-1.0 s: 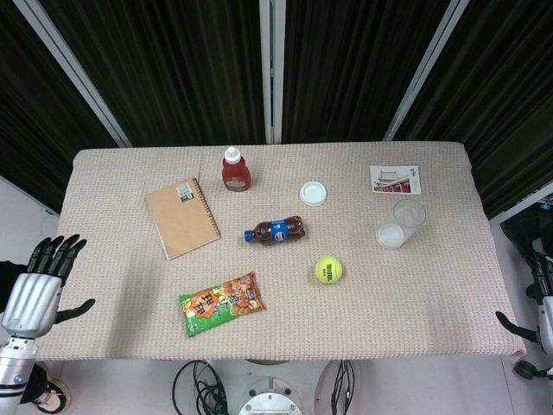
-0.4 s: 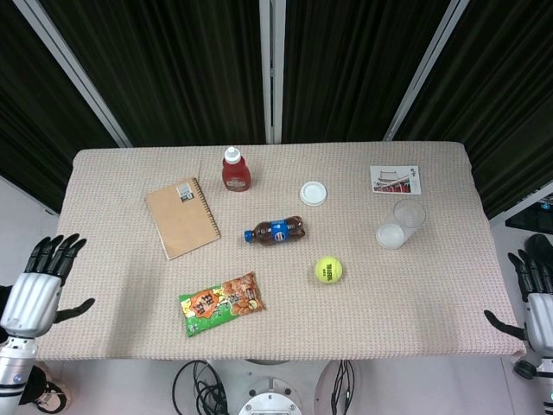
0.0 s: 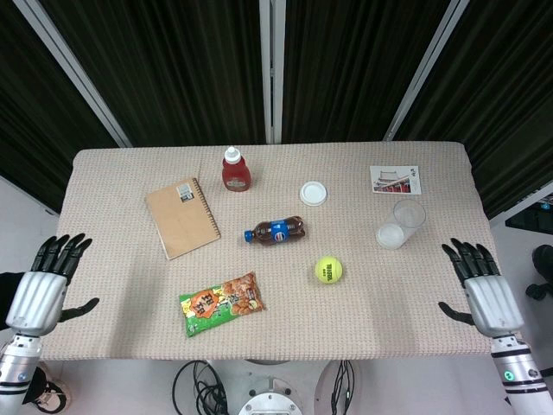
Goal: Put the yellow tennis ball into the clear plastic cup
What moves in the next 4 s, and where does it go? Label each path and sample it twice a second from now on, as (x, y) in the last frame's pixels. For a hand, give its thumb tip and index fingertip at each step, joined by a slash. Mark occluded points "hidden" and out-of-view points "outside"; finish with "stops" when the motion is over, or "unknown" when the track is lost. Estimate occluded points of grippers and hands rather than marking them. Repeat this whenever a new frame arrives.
yellow tennis ball: (328, 270) (328, 270) (328, 270) (328, 270) (334, 258) (366, 218) (415, 209) (420, 209) (400, 229)
left robot hand: (98, 300)/(91, 240) (96, 300)/(87, 239) (92, 298)/(82, 238) (89, 299)/(78, 238) (88, 299)/(77, 239) (89, 299)/(78, 239) (95, 299)/(85, 239) stops
right robot hand: (440, 303)/(443, 246) (362, 295)/(343, 246) (335, 290)/(315, 246) (332, 287)/(315, 253) (336, 272)/(324, 243) (367, 234)/(358, 200) (413, 226)/(409, 191) (418, 225)/(414, 191) (417, 229)/(412, 175)

